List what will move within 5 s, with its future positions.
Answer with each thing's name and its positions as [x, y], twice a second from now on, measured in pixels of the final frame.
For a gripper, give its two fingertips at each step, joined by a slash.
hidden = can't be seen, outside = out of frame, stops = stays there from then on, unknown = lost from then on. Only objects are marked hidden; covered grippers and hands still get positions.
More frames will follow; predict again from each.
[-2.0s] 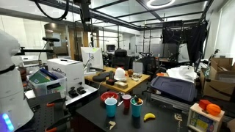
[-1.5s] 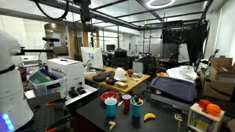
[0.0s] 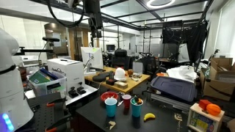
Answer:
gripper: [100, 38]/[95, 38] [112, 54]/[104, 52] [116, 68]/[109, 65] [118, 78]/[110, 75] [115, 86]/[108, 82] [113, 89]/[107, 86] [116, 89]/[108, 87] stops

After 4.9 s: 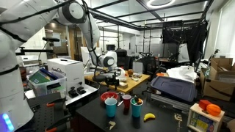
gripper: [116, 89]/[109, 87] [116, 89]/[109, 87] [116, 90]/[109, 87] [116, 91]/[109, 89] [113, 95]/[107, 92] [113, 100]/[107, 96] [111, 100]/[106, 96] [112, 102]/[107, 98] [112, 102]/[109, 100] [110, 100]/[110, 100] [109, 99]/[109, 99]

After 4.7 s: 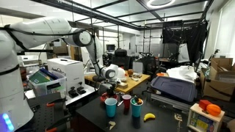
gripper: [110, 99]/[110, 99] [109, 98]/[109, 98] [111, 96]/[111, 96] [111, 93]/[111, 93] [112, 92]/[112, 92] [113, 90]/[113, 90] [112, 93]/[112, 92] [116, 95]/[116, 95] [116, 96]/[116, 96] [114, 97]/[112, 96] [112, 93]/[106, 91]

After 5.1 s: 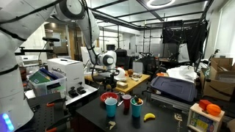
red bowl: [109, 98] [109, 98] [110, 97] [113, 97] [114, 99] [114, 97] stops
gripper: [112, 92]/[106, 90] [115, 93]/[108, 90] [116, 97]/[110, 93] [116, 97]/[110, 93] [114, 96]/[109, 92] [111, 94]/[105, 90] [112, 93]/[106, 90] [115, 93]/[109, 90] [117, 95]/[111, 92] [115, 99]/[109, 95] [114, 99]/[108, 96]

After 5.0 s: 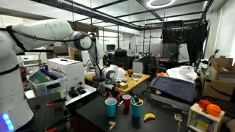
gripper: [114, 99]/[108, 96] [112, 98]/[108, 96] [108, 97]/[108, 97] [109, 96]/[108, 96] [110, 95]/[110, 95] [107, 93]/[107, 93] [102, 94]/[102, 94] [101, 94]/[101, 94] stops

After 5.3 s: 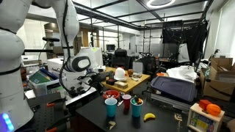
gripper: [102, 95]/[102, 95] [103, 94]/[103, 94] [107, 92]/[103, 91] [107, 89]/[99, 88] [106, 88]/[99, 87] [114, 88]/[107, 87] [114, 91]/[107, 89] [115, 93]/[109, 91] [115, 94]/[109, 90] [114, 95]/[108, 91] [111, 98]/[105, 94]

